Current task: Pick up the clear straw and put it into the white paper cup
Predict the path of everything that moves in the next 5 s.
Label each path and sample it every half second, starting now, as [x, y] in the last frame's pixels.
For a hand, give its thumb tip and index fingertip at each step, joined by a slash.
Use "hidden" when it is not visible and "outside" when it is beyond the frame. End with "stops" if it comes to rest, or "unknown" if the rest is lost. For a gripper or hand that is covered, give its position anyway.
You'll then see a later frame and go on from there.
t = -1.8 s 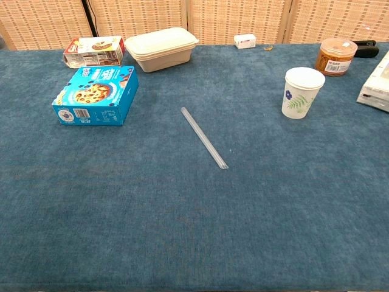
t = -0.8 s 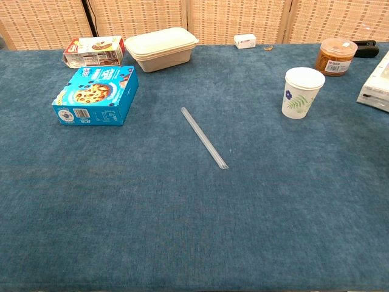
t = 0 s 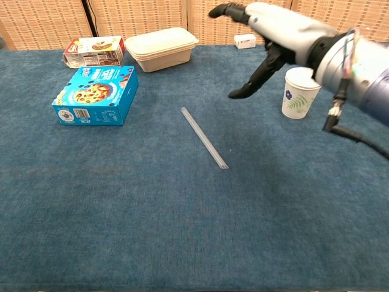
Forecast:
clear plastic straw: [204, 137] [204, 137] [204, 137] [204, 137] [208, 136] [223, 124] [231, 117] stops
five-fingered robot hand: [230, 96]/[210, 15] [207, 143]/[175, 73] [204, 154]/[173, 86] [202, 164]/[171, 97] [219, 161]/[189, 100] [243, 132]/[208, 72] [251, 113]/[220, 57] [235, 112]/[220, 66] [215, 115]/[213, 86] [205, 116]/[208, 91] [208, 118]/[211, 98]

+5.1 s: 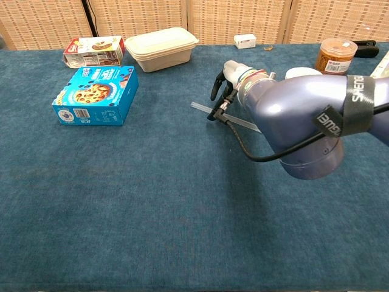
clear plastic straw: [231, 119] [231, 119] [230, 118] [226, 110] [217, 87] [223, 39] [272, 1] [297, 10] [289, 26] [290, 33] [291, 43]
five-fingered robot hand: [209, 119]/[212, 100] [213, 117]/[215, 106] [215, 118]/[217, 110] [215, 114]/[216, 107] [206, 88]/[206, 81] [216, 35]/[215, 30] [267, 0]/[267, 0] [294, 0]/[294, 0] [285, 10]/[288, 6] [287, 17]/[289, 12] [289, 31]/[292, 25]

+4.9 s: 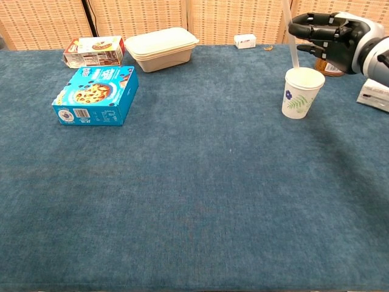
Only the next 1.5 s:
clear plastic straw: [292, 41] [290, 50] [288, 65] [288, 73]
five-fingered robot hand: [290, 29]/[292, 23] [288, 40]/[290, 34] [289, 43]/[285, 33] [296, 41]/[297, 12]

